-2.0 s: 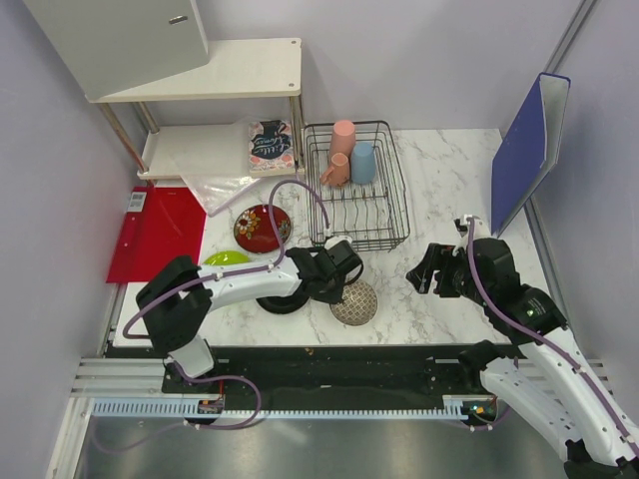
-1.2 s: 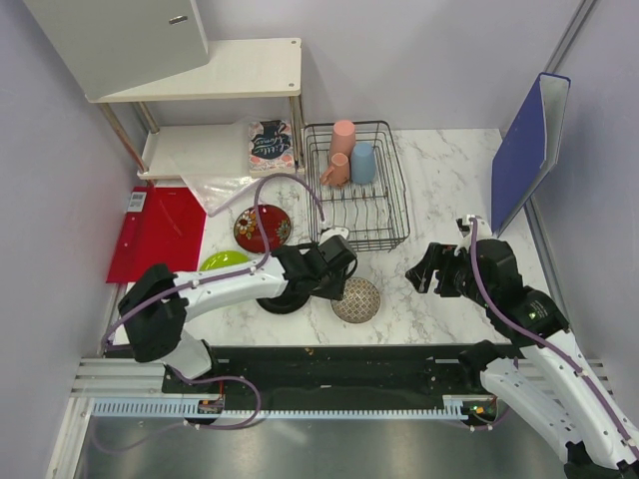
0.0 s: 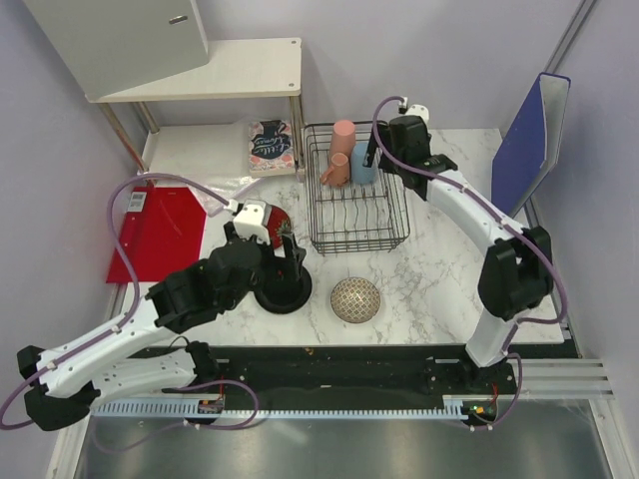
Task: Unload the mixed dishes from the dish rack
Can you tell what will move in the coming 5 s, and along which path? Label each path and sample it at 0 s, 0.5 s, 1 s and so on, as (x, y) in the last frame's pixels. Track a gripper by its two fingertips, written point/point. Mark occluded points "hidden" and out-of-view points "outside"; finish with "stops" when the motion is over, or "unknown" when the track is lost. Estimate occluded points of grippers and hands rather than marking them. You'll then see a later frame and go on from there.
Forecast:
blue cup: (363, 163) (363, 163) (363, 163) (363, 163) (367, 164) (371, 164) (364, 174) (344, 212) (339, 229) (331, 236) (300, 218)
robot's left gripper: (268, 243)/(304, 250) (276, 252)/(311, 261) (284, 256)/(318, 266) (286, 257)/(320, 267) (285, 261)/(318, 271) (284, 262)/(317, 272) (282, 254)/(315, 260) (304, 245)/(326, 256) (311, 242)/(329, 253) (329, 252)/(329, 252) (311, 232)/(311, 232)
robot's right gripper: (370, 156)/(403, 162) (360, 146)/(391, 150) (352, 154)/(382, 155) (354, 154)/(383, 155) (360, 153)/(381, 154) (367, 153)/(389, 155) (366, 161)/(385, 167) (359, 203)/(363, 207) (354, 229)/(356, 228) (354, 232)/(355, 230) (357, 228)/(375, 228)

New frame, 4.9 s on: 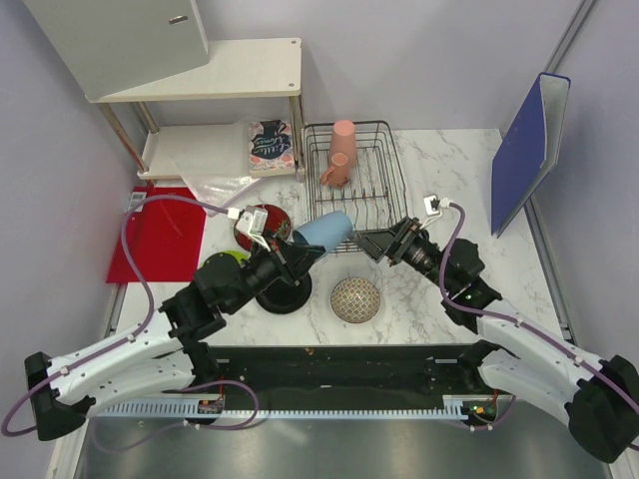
blue cup: (323, 233) (251, 190) (261, 205) (251, 206) (253, 220) (256, 220) (256, 219) hidden (256, 219) stops
robot's left gripper: (323, 246)/(323, 246) (254, 197)/(254, 197) (278, 200)/(278, 200) (266, 205)/(266, 205) (267, 220)/(267, 220) (266, 219)/(273, 219) (252, 189)/(265, 189) (265, 217)/(294, 218) (249, 226)/(276, 228) (253, 239)/(279, 240) (256, 242)/(282, 242)
robot's right gripper: (351, 235)/(363, 233) (376, 234)/(404, 240) (379, 235)/(409, 241) (377, 242)/(408, 247) (376, 243)/(407, 248) (376, 245)/(407, 250) (376, 245)/(408, 250) (351, 190)/(385, 193) (321, 156)/(353, 156) (325, 163)/(355, 164) (331, 168)/(352, 169)

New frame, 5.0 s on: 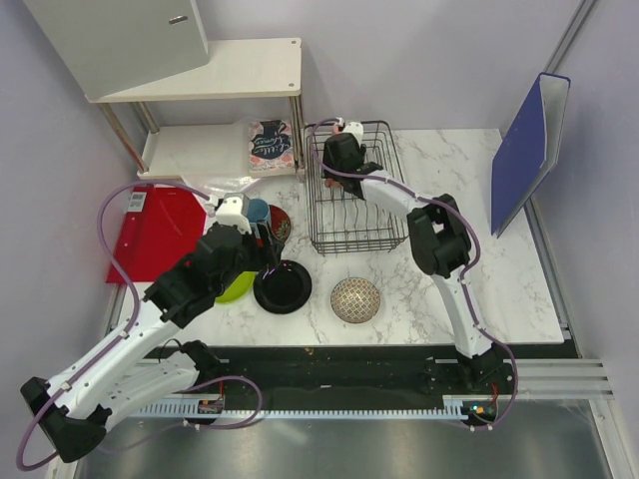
pink mug with handle: (338, 172) (344, 171) (351, 154) (360, 186) (357, 212) (346, 224) (341, 228) (289, 242) (240, 266) (224, 273) (222, 272)
robot's left gripper: (256, 242)/(282, 242) (256, 243)/(282, 243) (257, 240)/(281, 239) (294, 229)/(318, 236) (327, 223)/(340, 232) (333, 219)/(340, 224) (334, 225)/(334, 225) (306, 224)/(306, 224) (245, 266)/(245, 266) (235, 264)/(235, 264) (232, 262)/(232, 262)
robot's right gripper: (331, 168)/(352, 169) (338, 173)/(359, 174) (346, 142)/(370, 144) (364, 182)/(370, 190) (359, 208)/(356, 212) (347, 222)/(344, 223) (343, 226)/(343, 225) (363, 212)/(388, 213) (381, 229)/(412, 232) (383, 241)/(413, 243) (382, 245)/(412, 247)

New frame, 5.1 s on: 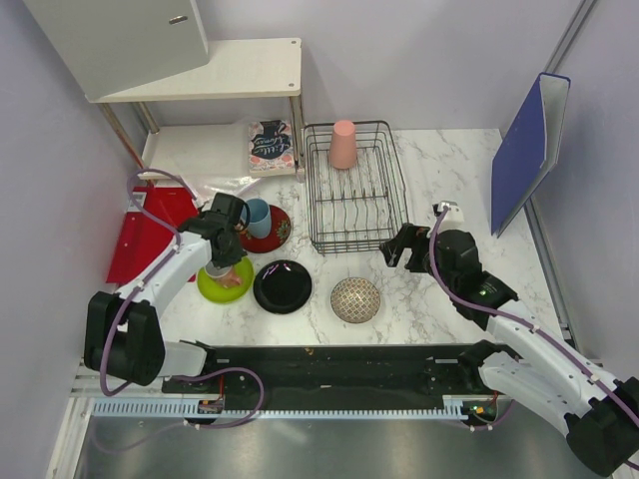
tall pink cup: (342, 145) (342, 145) (342, 145) (342, 145) (342, 145) (345, 150) (348, 156) (379, 152) (355, 214) (347, 221) (334, 224)
robot's left gripper: (232, 262)/(232, 262) (226, 261)/(235, 257) (227, 216)/(238, 212) (261, 239)/(271, 239) (264, 240)/(274, 240) (266, 239)/(277, 239) (265, 241)/(276, 241) (271, 232)/(281, 231) (306, 235)/(318, 234) (322, 236)/(330, 237) (332, 231)/(332, 231)
robot's right gripper: (382, 245)/(412, 247) (381, 246)/(411, 247) (376, 234)/(407, 237) (326, 141)/(358, 140) (333, 146)/(362, 143) (335, 136)/(360, 135) (341, 145)/(363, 145) (379, 132)/(400, 136) (359, 206)/(365, 209) (351, 211)/(355, 213) (345, 214)/(351, 216)

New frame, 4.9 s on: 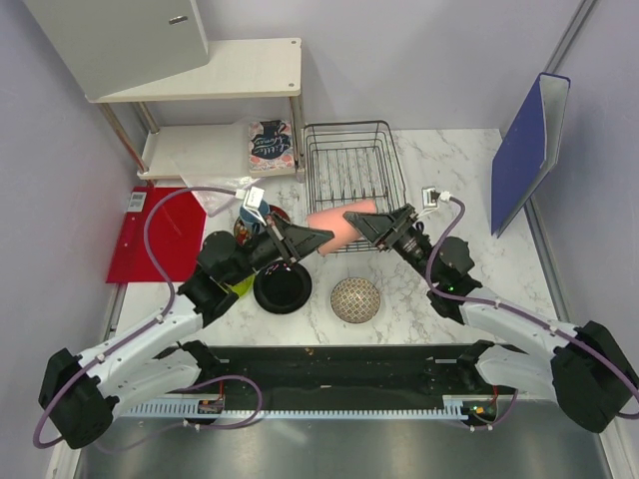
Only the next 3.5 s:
tall pink cup: (342, 226) (280, 215) (252, 278) (269, 282) (279, 274) stops
robot's left gripper: (332, 232)/(332, 232) (288, 220)/(288, 220) (264, 285)/(264, 285) (287, 287)/(287, 287) (296, 280)/(296, 280) (290, 282)/(290, 282) (281, 262)/(295, 269) (267, 231)/(284, 236)
robot's right gripper: (345, 215)/(350, 216) (376, 210)/(408, 215) (384, 223)/(417, 227) (382, 232)/(415, 235) (381, 238)/(414, 240) stops

